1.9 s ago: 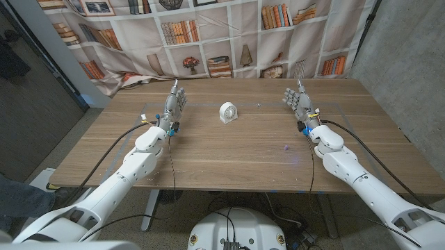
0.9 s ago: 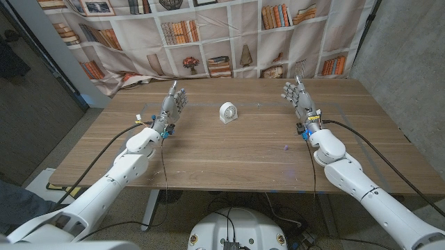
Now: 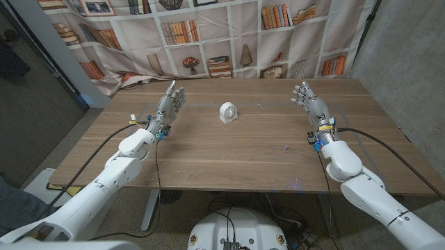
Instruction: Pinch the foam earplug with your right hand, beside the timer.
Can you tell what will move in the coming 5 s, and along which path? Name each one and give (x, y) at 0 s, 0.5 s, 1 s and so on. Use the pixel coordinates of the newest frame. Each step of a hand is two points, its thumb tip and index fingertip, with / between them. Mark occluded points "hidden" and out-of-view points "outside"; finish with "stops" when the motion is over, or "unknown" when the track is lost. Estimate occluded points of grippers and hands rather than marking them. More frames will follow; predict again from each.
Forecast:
right robot hand: (304, 82)/(295, 87) (306, 87)/(300, 90) (308, 94)/(307, 97) (307, 103)/(311, 99) (303, 109)/(309, 102) (297, 115)/(304, 106) (290, 121)/(296, 111) (286, 126)/(291, 116) (285, 131)/(288, 120) (283, 135)/(285, 124) (281, 140)/(284, 129)

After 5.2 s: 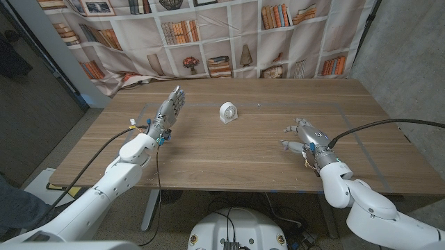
right robot hand: (280, 142)/(284, 131) (281, 144)/(284, 135) (282, 146)/(285, 137) (283, 147)/(286, 140) (284, 148)/(286, 143) stops

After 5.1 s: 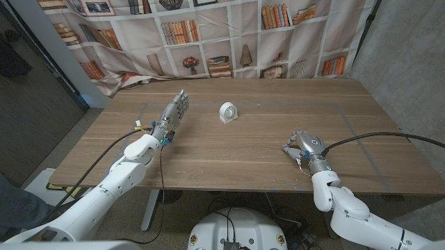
purple foam earplug: (284, 146) (285, 142) (285, 138) (285, 133) (286, 130) (285, 129) (286, 131) (286, 131) (286, 135) (285, 140) (285, 143)
right robot hand: (282, 147)/(284, 145) (282, 143)/(285, 141) (282, 138)/(286, 137) (282, 133)/(286, 132) (283, 130)/(286, 129) (283, 130)/(286, 128) (284, 131)/(287, 130) (284, 131)/(287, 131) (283, 135)/(286, 134) (282, 140)/(286, 139) (282, 144)/(286, 143)

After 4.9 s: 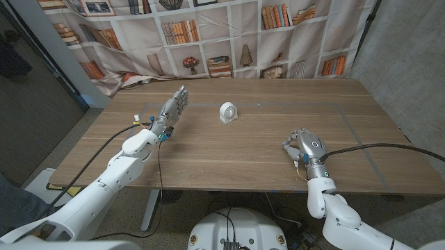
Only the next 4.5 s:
right robot hand: (282, 143)/(286, 142) (282, 146)/(285, 144) (283, 147)/(286, 145) (282, 148)/(288, 145) (281, 147)/(287, 144) (281, 141)/(287, 138) (280, 134)/(286, 130) (282, 119)/(289, 114) (285, 102)/(290, 100) (291, 94)/(293, 94)

